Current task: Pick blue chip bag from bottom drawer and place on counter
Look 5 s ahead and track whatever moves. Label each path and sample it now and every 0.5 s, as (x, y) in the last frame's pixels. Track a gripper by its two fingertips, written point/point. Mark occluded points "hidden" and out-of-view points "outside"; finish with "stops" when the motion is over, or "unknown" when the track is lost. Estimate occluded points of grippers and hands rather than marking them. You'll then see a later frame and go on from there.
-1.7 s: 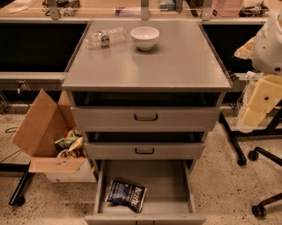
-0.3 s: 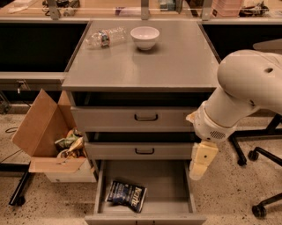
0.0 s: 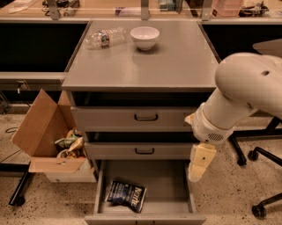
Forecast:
robot gripper with yellow fingers: (193, 180)/(185, 120) (180, 194)/(174, 135) (160, 214)/(156, 160) (143, 218)/(143, 167) (137, 221)/(138, 171) (136, 223)/(137, 174) (134, 219)/(136, 176) (131, 215)/(135, 179) (128, 212)/(133, 179) (125, 208)/(132, 178) (121, 205)/(128, 177)

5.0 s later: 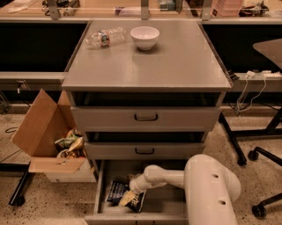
blue chip bag: (126, 195) (126, 195) (128, 196) (130, 195) (132, 190) (139, 187) (142, 181) (143, 170) (144, 160) (144, 151) (142, 135)
robot gripper with yellow fingers: (121, 205)/(128, 177) (119, 203)/(126, 179) (120, 200)/(126, 184) (123, 196)/(127, 186) (126, 192)/(130, 183) (134, 189)/(136, 180) (137, 184)/(140, 174) (138, 172)/(140, 162) (139, 163)/(141, 152) (139, 156)/(140, 143) (137, 140)/(139, 127)

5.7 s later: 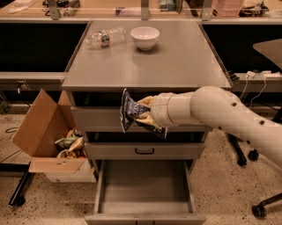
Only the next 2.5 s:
blue chip bag: (140, 113) (138, 89) (136, 65) (134, 40) (131, 27) (130, 22)
robot gripper with yellow fingers: (134, 119)/(136, 105) (133, 94)/(134, 79) (131, 70)/(132, 52) (127, 46)/(129, 27) (124, 32)/(127, 13) (123, 27)/(126, 9)

